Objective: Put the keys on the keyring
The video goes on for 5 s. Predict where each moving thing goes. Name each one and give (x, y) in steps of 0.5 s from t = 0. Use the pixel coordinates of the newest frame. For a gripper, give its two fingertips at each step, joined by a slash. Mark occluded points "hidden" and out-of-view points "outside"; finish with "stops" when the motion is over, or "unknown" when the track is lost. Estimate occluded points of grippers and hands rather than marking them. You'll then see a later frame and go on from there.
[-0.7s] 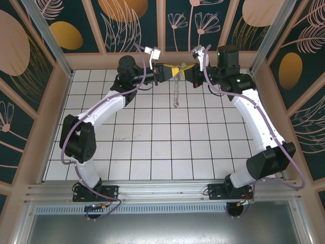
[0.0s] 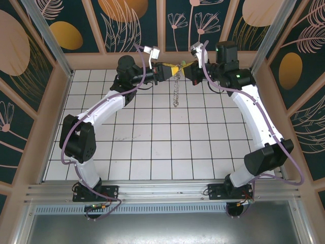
large metal keyring plate with small rings: (177, 86) (176, 86) (174, 85) (172, 82) (168, 93) (163, 103) (159, 111) stops
key with green tag: (183, 65) (182, 66) (181, 68) (177, 71) (173, 99) (164, 115) (153, 128) (152, 131) stops
robot's left gripper: (177, 69)/(177, 69) (176, 68)/(177, 70) (159, 64)/(163, 66) (148, 64)/(153, 65) (147, 67)/(153, 68) (147, 69)/(153, 70) (148, 70)/(153, 71) (147, 69)/(155, 70) (118, 82)/(135, 83) (87, 107)/(107, 104) (87, 116)/(105, 113)
robot's right gripper: (182, 69)/(182, 69) (183, 69)/(184, 69) (182, 72)/(182, 72) (177, 74)/(177, 74) (174, 101)/(174, 101) (163, 117)/(163, 117) (152, 128)/(155, 128) (156, 113)/(163, 112) (206, 86)/(221, 89) (223, 104)/(239, 109) (219, 114)/(235, 116)

